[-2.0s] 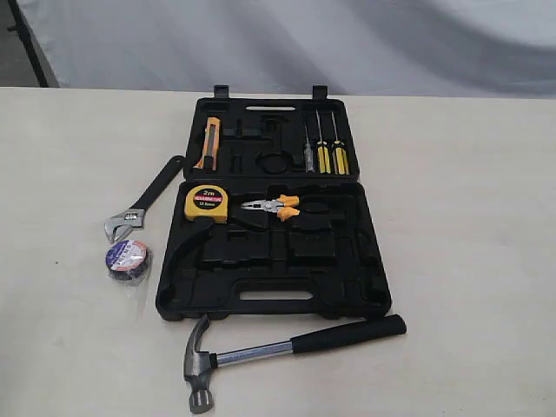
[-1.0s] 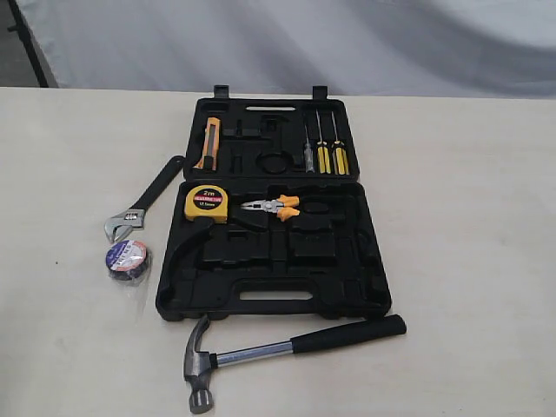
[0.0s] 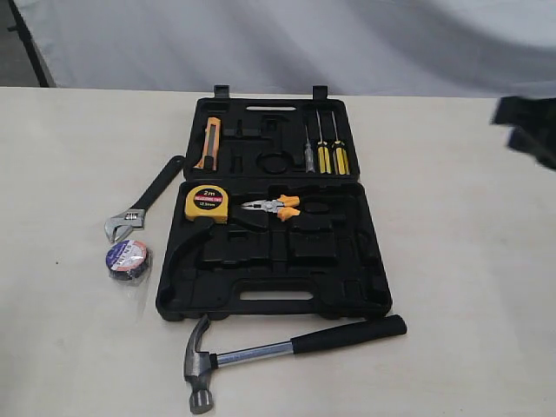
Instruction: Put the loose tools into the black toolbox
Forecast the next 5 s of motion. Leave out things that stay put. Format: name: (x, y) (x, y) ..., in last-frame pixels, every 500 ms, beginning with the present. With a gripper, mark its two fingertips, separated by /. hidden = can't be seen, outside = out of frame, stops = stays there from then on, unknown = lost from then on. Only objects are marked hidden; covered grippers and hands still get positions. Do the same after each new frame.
roll of electrical tape: (128, 261) (128, 261) (128, 261) (130, 255) (265, 175) (289, 155) (279, 157) (275, 159) (273, 160) (276, 161) hidden
robot's right gripper: (514, 134)/(514, 134) (188, 223)/(189, 222) (101, 270)/(148, 230) (114, 268)/(148, 237) (248, 160)/(281, 143) (271, 150)/(303, 141) (256, 154)/(288, 148) (254, 163)/(290, 156) (252, 132)/(285, 126) (258, 164)/(288, 158) (141, 185)/(141, 184)

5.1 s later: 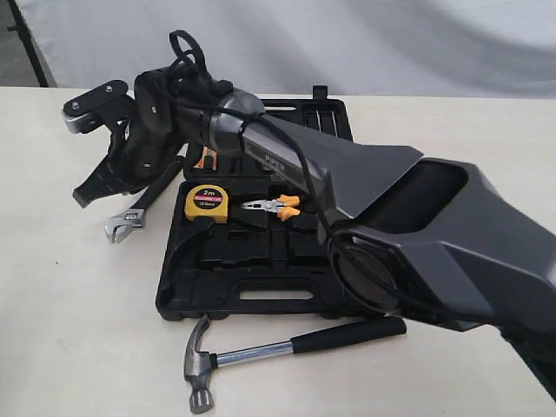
adjustable wrench: (143, 201) (143, 205) (121, 234) (101, 255) (103, 260) (96, 282) (96, 285) (93, 280) stops
robot's right gripper: (126, 190)/(127, 189) (131, 213)/(131, 213) (93, 255)/(94, 255) (118, 209)/(118, 209) (142, 210)/(143, 210) (139, 228)/(139, 228) (81, 298)/(68, 262) (94, 297)/(86, 280) (87, 289)/(84, 272) (79, 277)/(78, 263) (91, 305)/(87, 266)

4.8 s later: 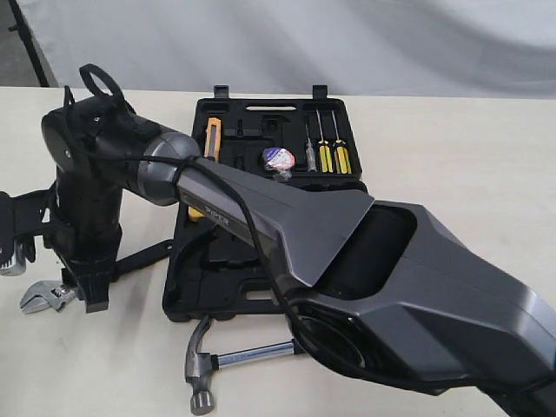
adjustable wrench: (96, 277) (96, 278) (91, 272) (92, 253) (108, 244) (108, 244) (110, 243) (117, 243) (118, 243) (113, 233) (165, 178)
black toolbox: (278, 208) (279, 208) (281, 209) (283, 209) (283, 209) (283, 209) (284, 209) (291, 208) stops
robot's right gripper: (88, 299)/(83, 260) (89, 300)/(88, 282) (85, 292)/(84, 274) (57, 259)/(57, 240) (151, 179)/(151, 179) (119, 199)/(125, 188) (110, 242)/(133, 206) (122, 240)/(134, 224) (115, 252)/(140, 221) (135, 259)/(143, 244) (223, 222)/(230, 205)

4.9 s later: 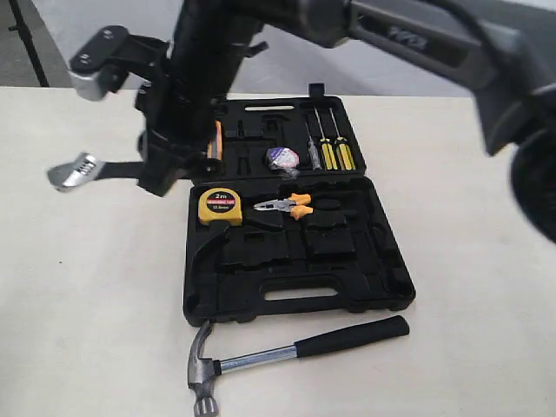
adjustable wrench: (132, 171) (297, 208) (301, 220) (305, 233) (307, 228) (305, 230) (301, 237) (299, 245) stops
robot's right gripper: (151, 190)/(160, 173) (307, 223)/(313, 206) (324, 246)/(330, 214) (270, 229)/(297, 197) (291, 229)/(299, 217) (290, 228)/(291, 224) (285, 257)/(301, 215) (292, 213)/(292, 213) (305, 232)/(305, 232) (266, 309)/(266, 308) (250, 373)/(259, 331)

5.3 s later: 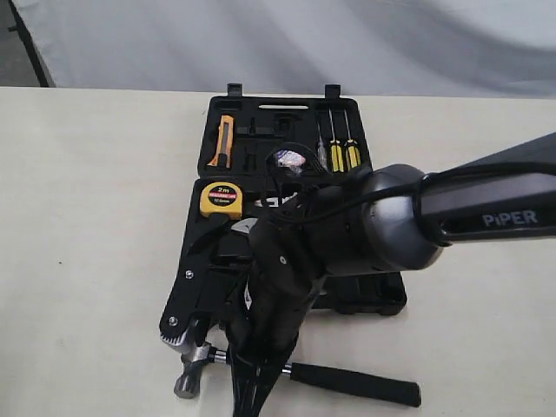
adjustable wrench: (302, 241) (301, 233) (301, 234) (301, 234) (300, 234) (300, 234) (300, 234) (300, 234) (300, 234) (300, 233) (299, 227)
claw hammer: (289, 369) (280, 297) (282, 262) (282, 254) stops
robot's right gripper: (252, 371)/(256, 354) (212, 253)/(217, 238) (242, 269)/(243, 256) (238, 264)/(239, 251) (251, 281)/(254, 244) (241, 208)/(241, 207) (244, 261)/(244, 260) (237, 227)/(237, 227) (257, 262)/(257, 262) (275, 266)/(275, 266) (286, 245)/(286, 245)

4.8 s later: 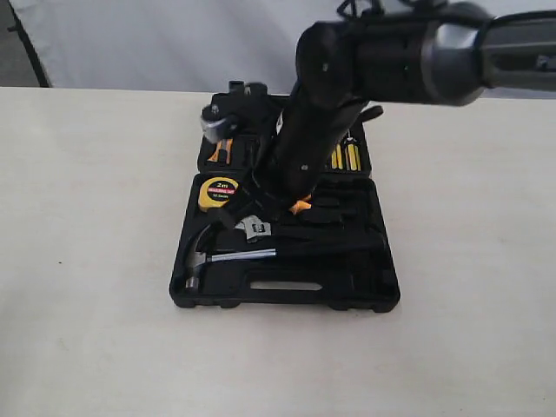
adjustable wrench: (300, 232) (297, 219) (293, 221) (290, 222) stops
claw hammer: (281, 253) (279, 257) (276, 255) (272, 252) stops
robot's right gripper: (263, 218)/(263, 218) (287, 258)/(287, 258) (262, 192)/(262, 192) (253, 220)/(254, 220) (367, 217)/(368, 216) (492, 269)/(492, 269) outside outside outside stops

